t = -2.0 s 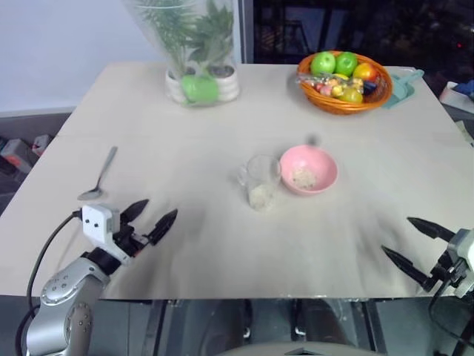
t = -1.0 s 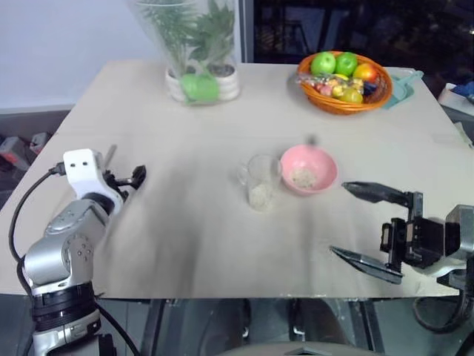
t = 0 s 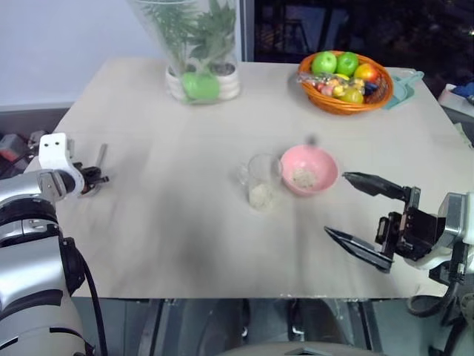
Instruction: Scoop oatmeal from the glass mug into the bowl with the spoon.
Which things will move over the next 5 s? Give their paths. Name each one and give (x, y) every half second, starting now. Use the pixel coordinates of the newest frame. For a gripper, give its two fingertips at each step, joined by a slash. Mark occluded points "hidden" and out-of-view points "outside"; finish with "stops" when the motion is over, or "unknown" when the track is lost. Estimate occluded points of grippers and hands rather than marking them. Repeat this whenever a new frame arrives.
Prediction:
metal spoon: (95, 174) (178, 131) (260, 88) (282, 82) (282, 85) (286, 92) (303, 89) (305, 88) (309, 87) (313, 87) (288, 107)
glass mug: (261, 182) (261, 182) (261, 182) (261, 182) (261, 182) (258, 181) (257, 180) (255, 179) (251, 174) (247, 166) (249, 145)
left gripper: (94, 171)/(100, 171) (171, 133)/(175, 135) (249, 94)/(251, 98) (267, 89)/(268, 94) (267, 91)/(268, 96) (237, 89)/(253, 110) (201, 146)/(221, 162) (226, 163)/(238, 176) (232, 155)/(235, 162) (231, 146)/(232, 153) (231, 121)/(233, 127)
right gripper: (324, 227)/(342, 174) (302, 167)/(324, 134) (280, 106)/(305, 94) (277, 86)/(291, 81) (280, 81)/(286, 78) (294, 82)/(299, 79) (318, 78)/(321, 75) (319, 77)/(323, 74) (324, 78)/(328, 75) (327, 77)/(330, 74) (297, 99)/(300, 96)

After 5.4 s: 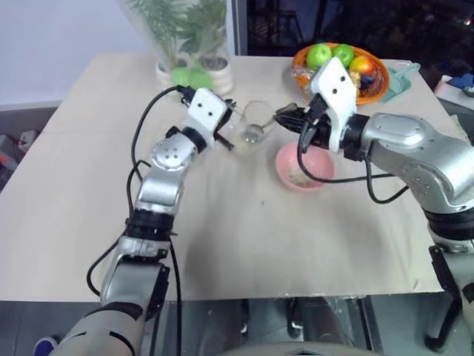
metal spoon: (269, 124) (267, 128) (272, 122) (270, 125) (274, 123) (282, 122) (298, 111) (313, 110) (328, 112) (346, 119) (338, 128)
glass mug: (251, 128) (260, 128) (264, 127) (267, 125) (271, 124) (270, 126) (266, 127) (267, 129) (270, 132) (272, 134) (264, 132)
left gripper: (232, 102)/(234, 106) (247, 98)/(249, 103) (251, 95)/(253, 100) (255, 93)/(257, 98) (258, 93)/(261, 98) (258, 95)/(260, 101) (255, 96)/(257, 101) (257, 99)/(259, 104) (260, 103)/(262, 108) (263, 105)/(265, 110) (255, 103)/(258, 109)
right gripper: (273, 117)/(276, 114) (271, 122)/(274, 119) (279, 113)/(283, 111) (273, 118)/(276, 115) (278, 116)/(281, 113) (285, 116)/(288, 113) (305, 103)/(307, 99) (324, 101)/(325, 98) (342, 103)/(344, 100) (364, 110)/(365, 106) (346, 115)/(350, 112)

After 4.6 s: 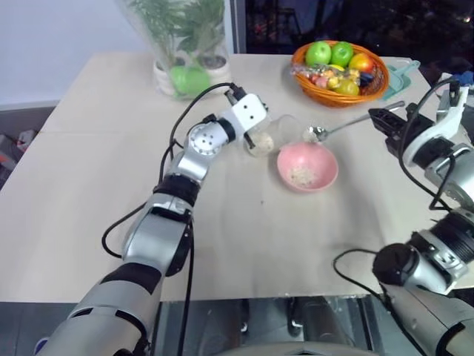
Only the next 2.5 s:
metal spoon: (350, 122) (335, 130) (330, 96) (283, 118) (242, 133) (223, 135)
glass mug: (273, 134) (262, 132) (261, 134) (266, 125) (233, 137) (216, 143)
left gripper: (264, 105)/(266, 110) (253, 103)/(256, 108) (244, 106)/(247, 111) (246, 99)/(248, 105) (210, 122)/(215, 128) (196, 133)/(200, 137)
right gripper: (369, 113)/(370, 109) (341, 116)/(344, 113) (338, 82)/(341, 79) (289, 103)/(293, 100) (289, 164)/(310, 128) (337, 215)/(358, 172)

